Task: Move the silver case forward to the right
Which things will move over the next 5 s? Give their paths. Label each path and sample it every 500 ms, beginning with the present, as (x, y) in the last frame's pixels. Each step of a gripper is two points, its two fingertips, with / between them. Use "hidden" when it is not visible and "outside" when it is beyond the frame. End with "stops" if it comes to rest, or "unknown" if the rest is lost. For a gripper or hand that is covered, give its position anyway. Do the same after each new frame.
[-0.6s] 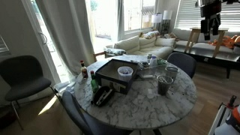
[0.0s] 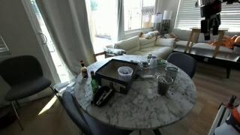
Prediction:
clear case with silver edges: (151, 70) (151, 70) (151, 70) (151, 70) (151, 70) (151, 70) (151, 70) (150, 70) (157, 68) (161, 64) (160, 52)
gripper: (215, 35)/(208, 40) (215, 35)/(208, 40) (195, 39)/(188, 42) (177, 50)/(169, 52) (173, 57)/(164, 59) (170, 59)/(162, 61) (167, 60)/(161, 62) (163, 63)/(161, 63) (165, 62)/(165, 62) (171, 55)/(170, 55) (171, 46)/(171, 46)

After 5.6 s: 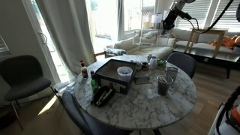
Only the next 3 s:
clear case with silver edges: (151, 39) (150, 38) (142, 44) (134, 50) (134, 52) (134, 53) (134, 55)
gripper: (163, 34)/(163, 34) (163, 34)/(162, 34) (154, 40)/(154, 40) (146, 45)/(146, 45) (146, 47)/(145, 47) (146, 51)/(146, 51) (146, 51)/(144, 50)

